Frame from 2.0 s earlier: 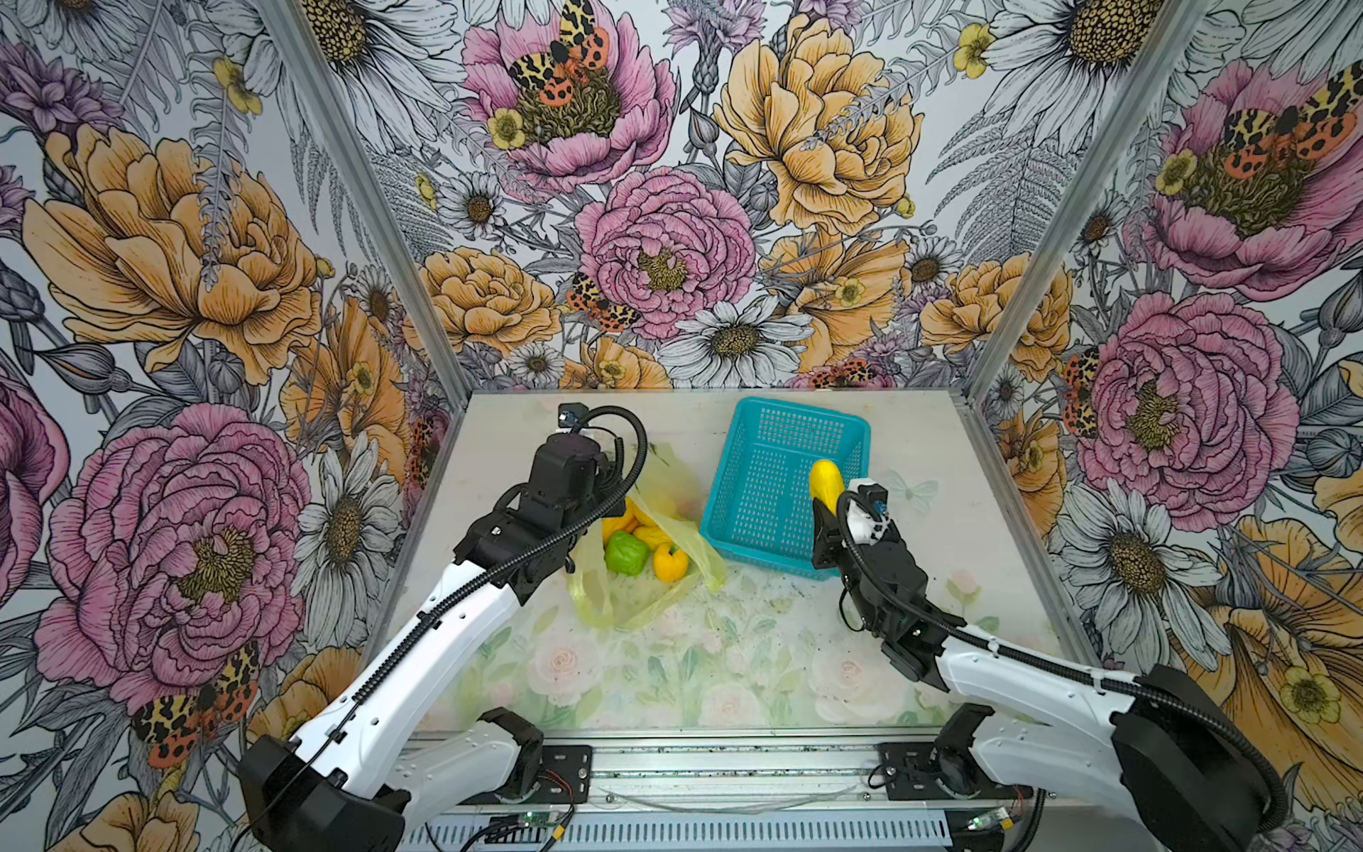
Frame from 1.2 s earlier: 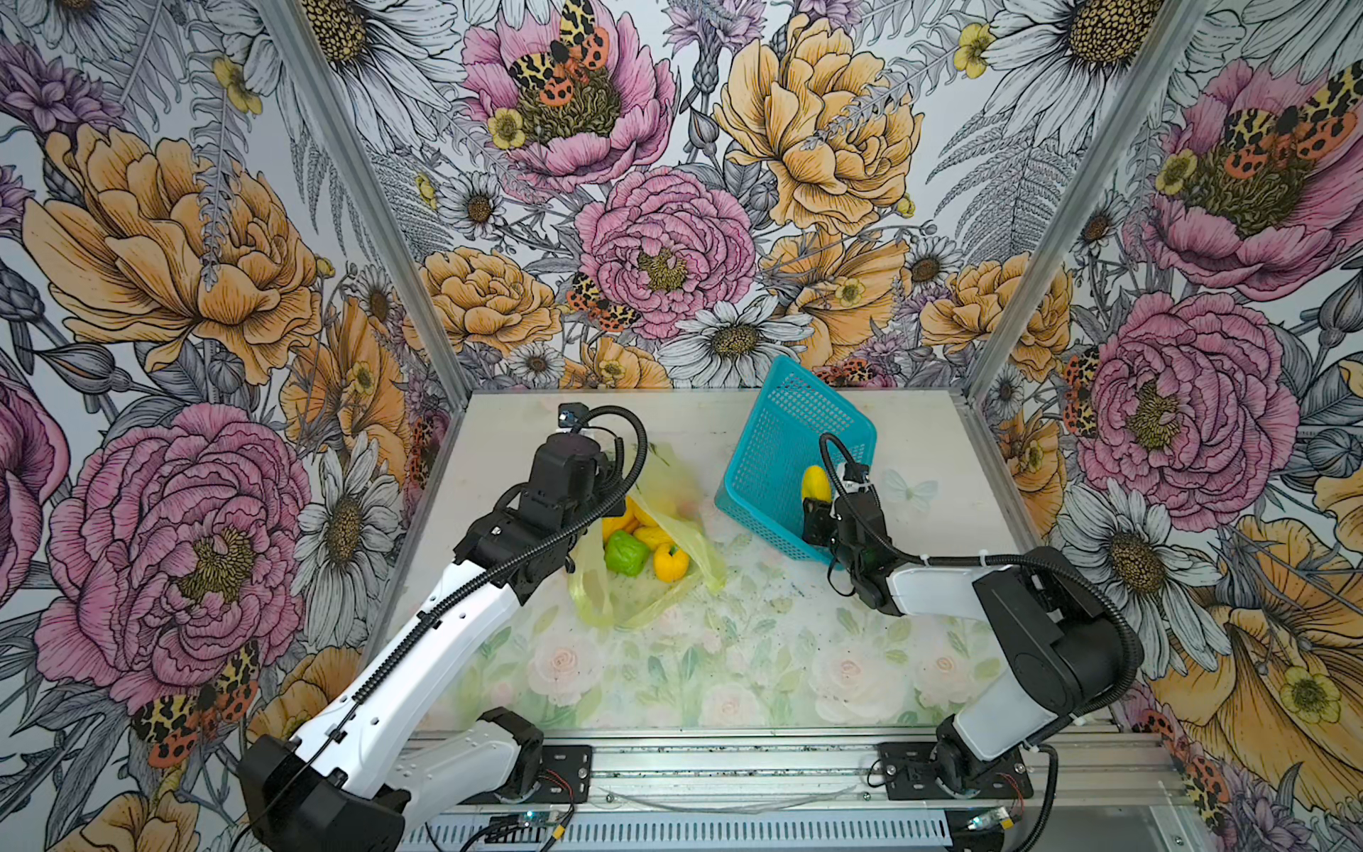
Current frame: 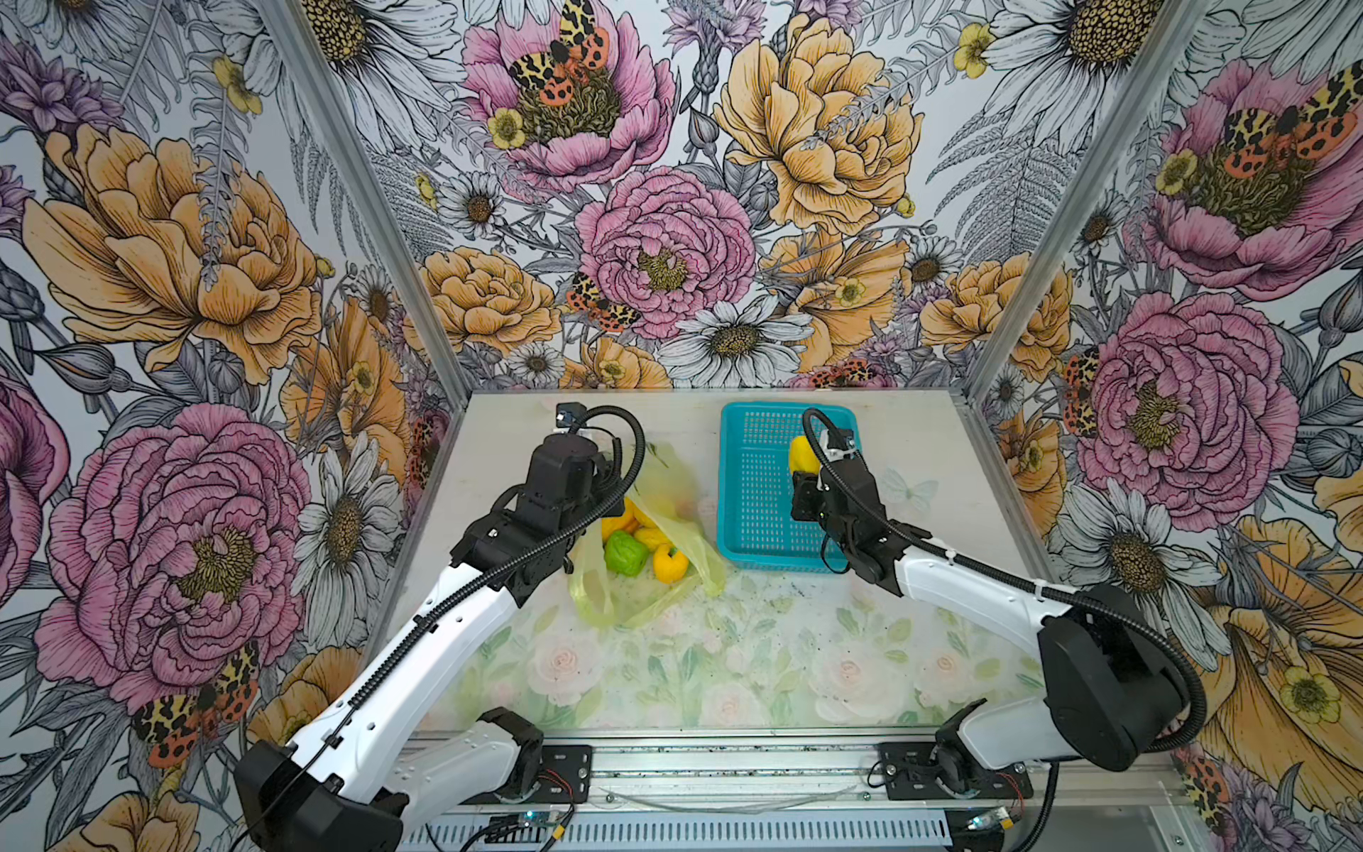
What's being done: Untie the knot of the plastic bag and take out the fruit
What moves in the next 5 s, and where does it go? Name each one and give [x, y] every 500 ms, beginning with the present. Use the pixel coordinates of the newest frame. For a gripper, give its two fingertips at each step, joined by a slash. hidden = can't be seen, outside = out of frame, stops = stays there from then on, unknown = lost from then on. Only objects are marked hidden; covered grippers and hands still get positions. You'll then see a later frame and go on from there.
long yellow mango: [805, 460] [777, 484] [776, 488] [782, 496] [778, 502] stops
robot's right gripper: [796, 475]/[814, 476] [774, 495]/[790, 495] [759, 488]/[794, 489] [749, 500]/[776, 489] [671, 608]/[689, 570] [626, 597]/[639, 576] [645, 570]/[674, 543] [655, 572]/[676, 553] stops

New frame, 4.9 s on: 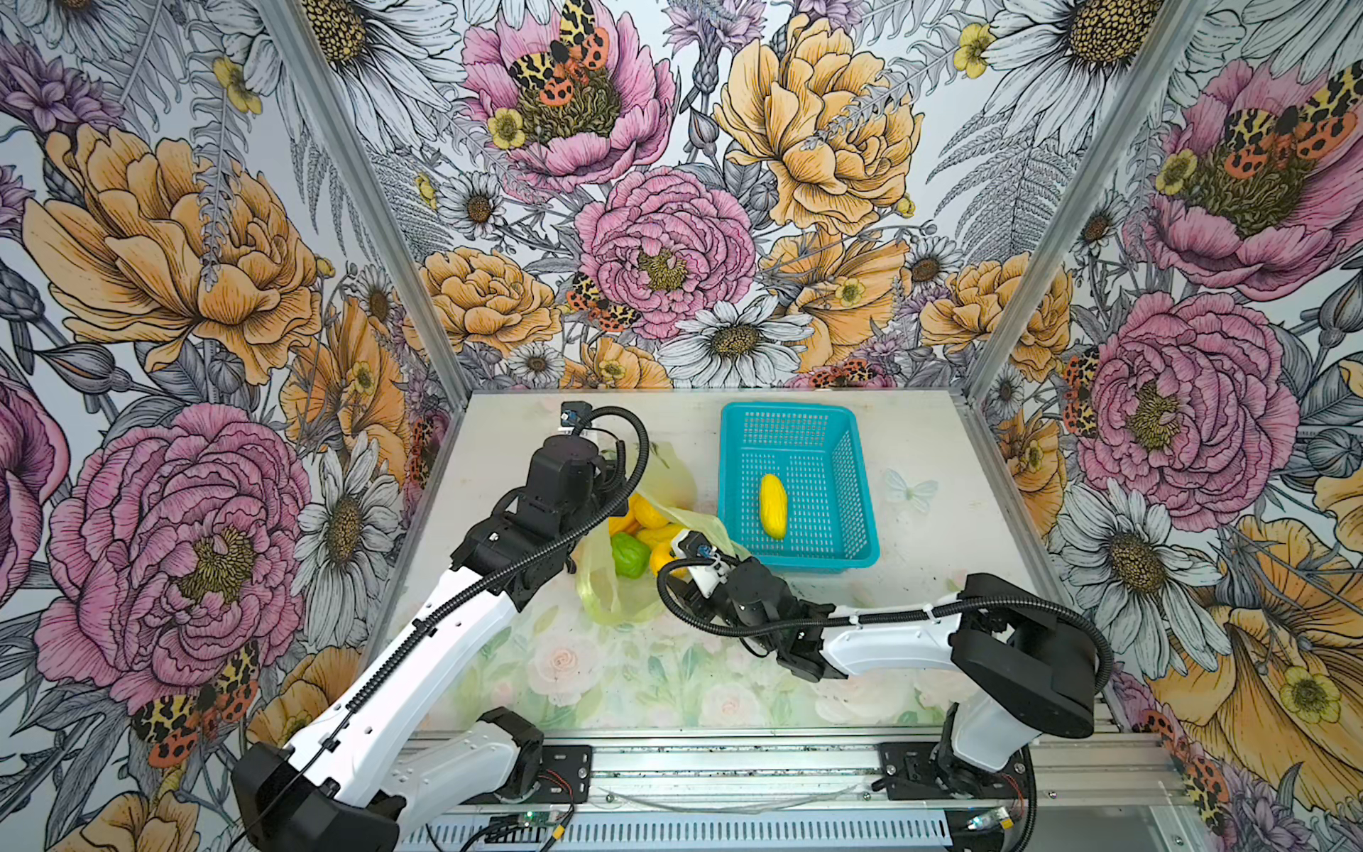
yellow-red peach: [671, 562] [703, 528] [788, 476] [809, 472] [797, 479] [799, 482] [814, 485] stops
robot's right gripper: [661, 572]/[682, 551] [697, 544]/[720, 519] [789, 477]/[817, 468] [797, 470]/[822, 472] [787, 477]/[810, 480] [782, 477]/[819, 481] [781, 485]/[812, 478] [687, 585]/[696, 566] [653, 580]/[657, 572] [645, 564]/[651, 554] [616, 564]/[636, 537]

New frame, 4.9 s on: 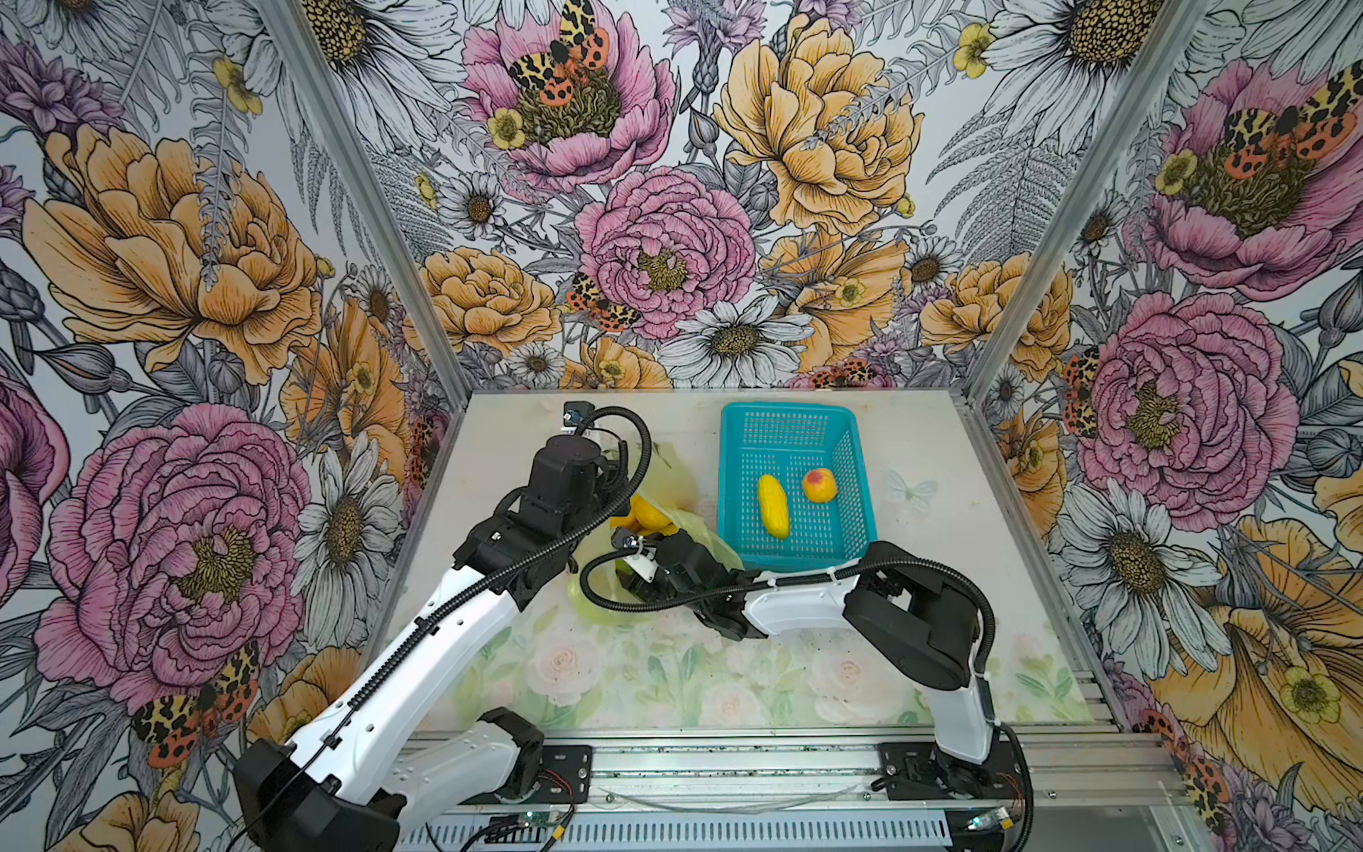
green fruit: [628, 556] hidden [666, 556] [713, 529] [786, 487] [801, 433] hidden hidden hidden hidden [782, 452]
round yellow lemon: [647, 513] [646, 510] [651, 520] [658, 537] stops
long yellow mango: [662, 537] hidden [669, 545] [671, 569] stops
robot's right gripper: [618, 567]/[637, 540] [619, 555]/[631, 540] [651, 557]/[664, 540] [714, 538]/[731, 522] [787, 486]/[807, 482] [802, 418]/[819, 422] [792, 438]/[808, 440] [777, 434]/[815, 438] [751, 443]/[795, 438] [774, 424]/[813, 412] [730, 481]/[758, 453]

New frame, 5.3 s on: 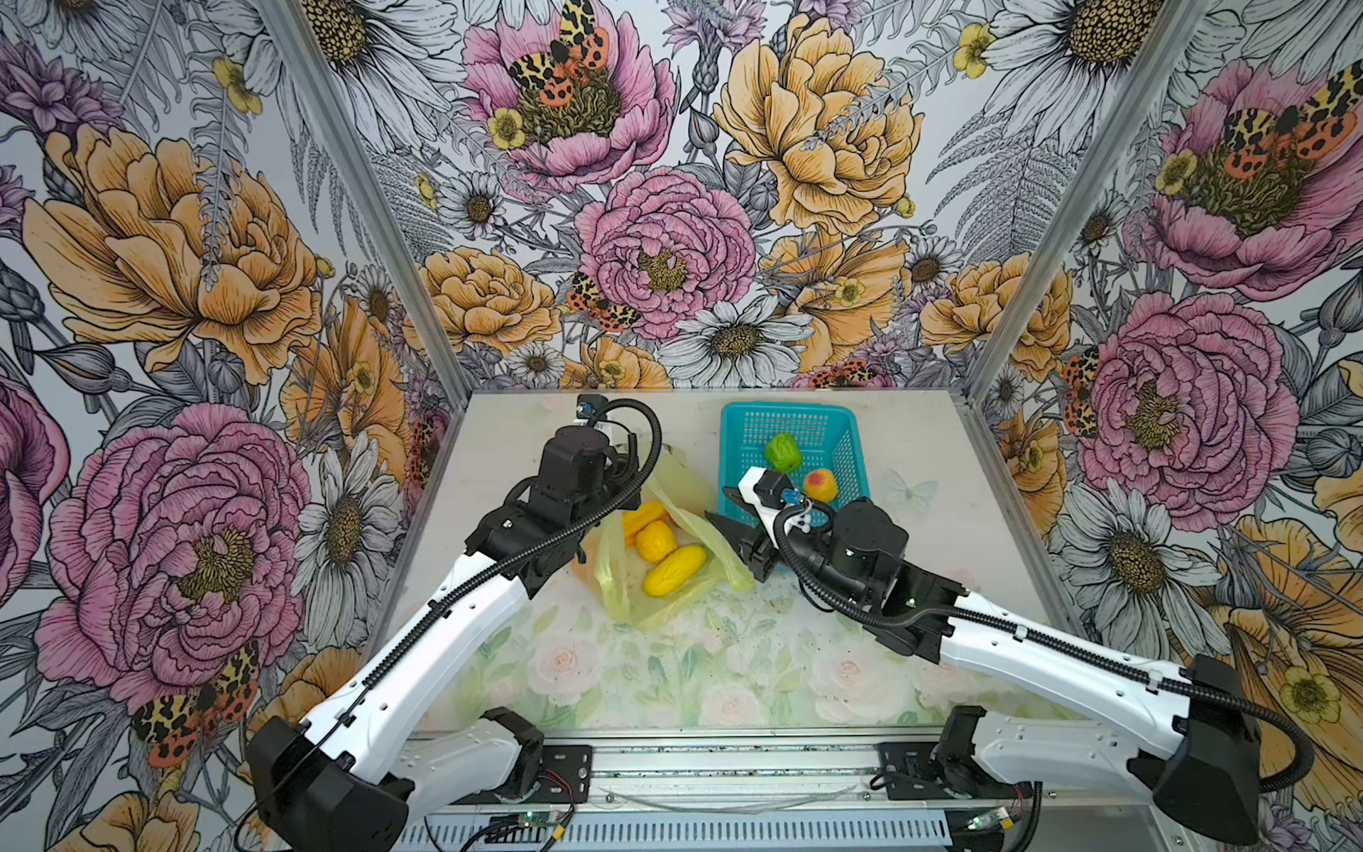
round yellow lemon: [656, 541] [656, 543] hidden hidden hidden [655, 535] [693, 511] [791, 439] [778, 423] [755, 431] [752, 442]
robot's right gripper: [705, 514]/[722, 492] [663, 575]/[672, 557] [632, 568]/[644, 550] [633, 553]/[664, 524] [650, 538]/[669, 523] [644, 551]/[665, 534] [680, 507]/[706, 485] [778, 448]/[806, 442] [768, 424]/[793, 425] [751, 423]/[772, 426] [740, 436]/[771, 440]

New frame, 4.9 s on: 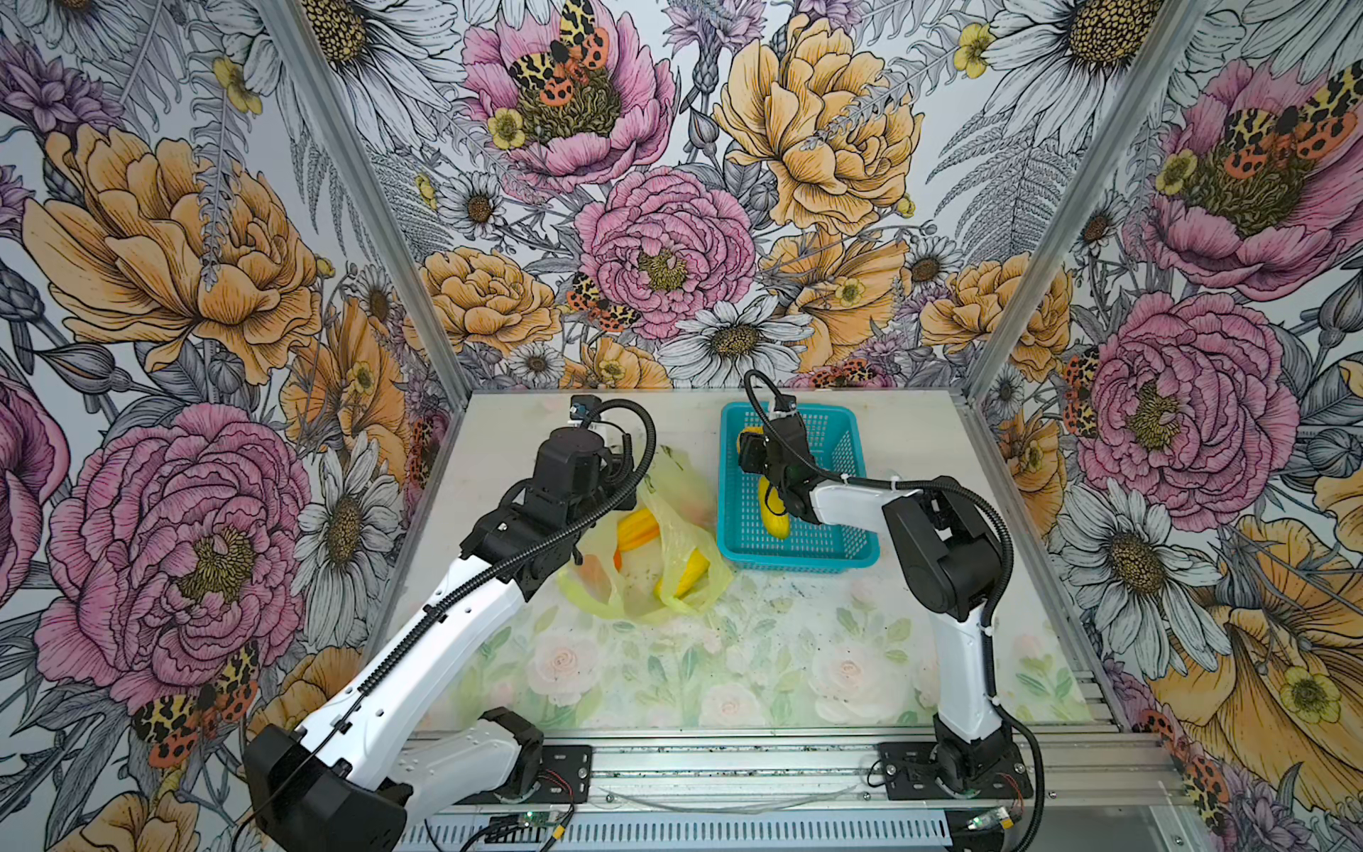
round orange fruit: [592, 573] [592, 573] [592, 573] [592, 573] [592, 573] [598, 569] [602, 556] [597, 542] [610, 539] [651, 523] [717, 479]
robot's right gripper: [743, 436]/[769, 440] [753, 428]/[792, 430] [725, 479]/[754, 464] [667, 566]/[682, 544] [617, 570]/[621, 563] [619, 565]/[626, 555] [585, 575]/[611, 540] [574, 555]/[600, 527] [602, 560]/[619, 542] [631, 549]/[649, 526] [716, 483]/[741, 461]

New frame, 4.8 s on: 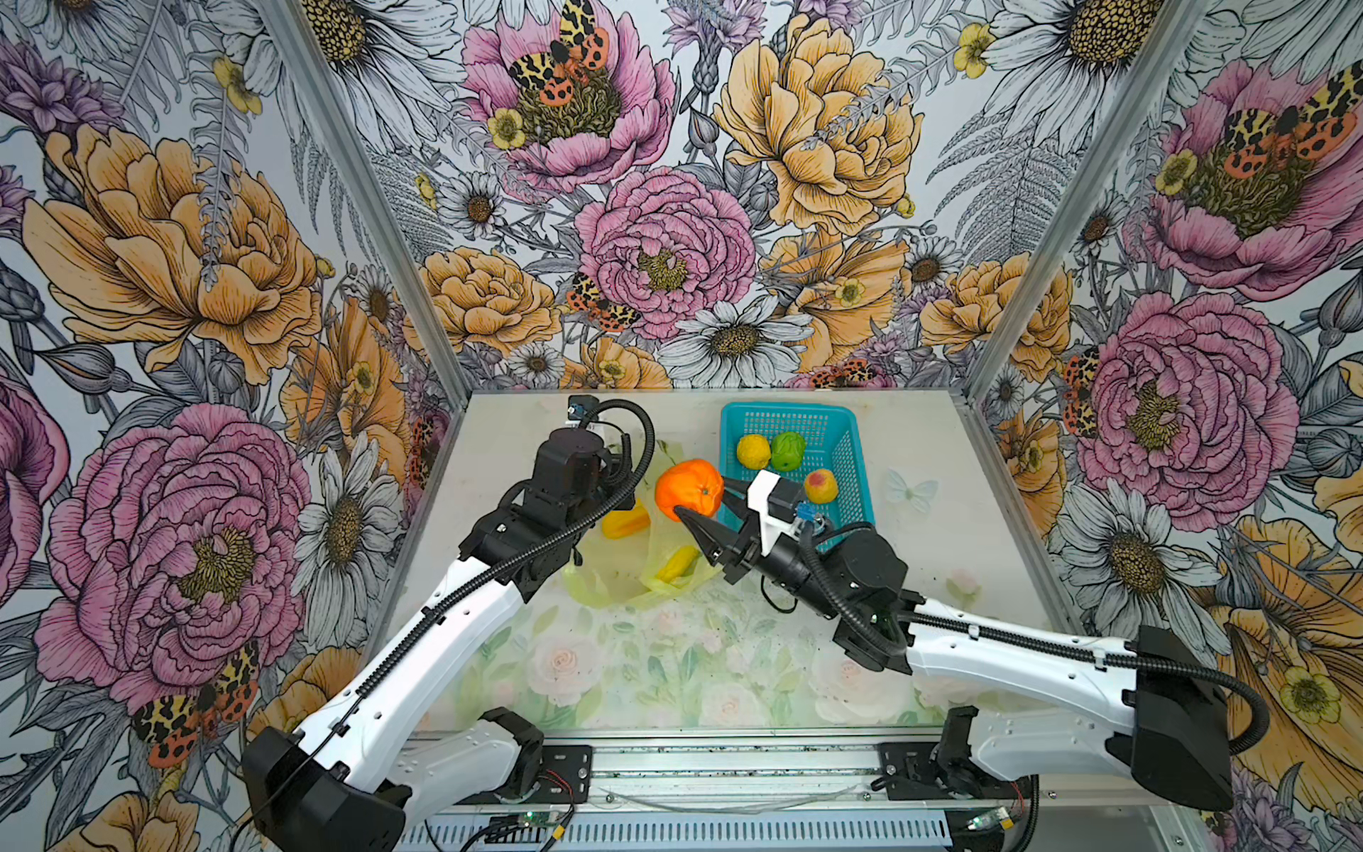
round orange fruit: [688, 492] [775, 452] [784, 455] [762, 447] hidden hidden [765, 488] stops
robot's right gripper: [679, 503]/[701, 475] [758, 456]/[786, 447] [785, 462]/[812, 457] [763, 454]/[787, 450] [794, 458]/[817, 459] [783, 457]/[822, 460] [782, 448]/[818, 445] [691, 555]/[707, 524] [625, 587]/[628, 572] [642, 560]/[643, 557] [653, 572]/[656, 560]

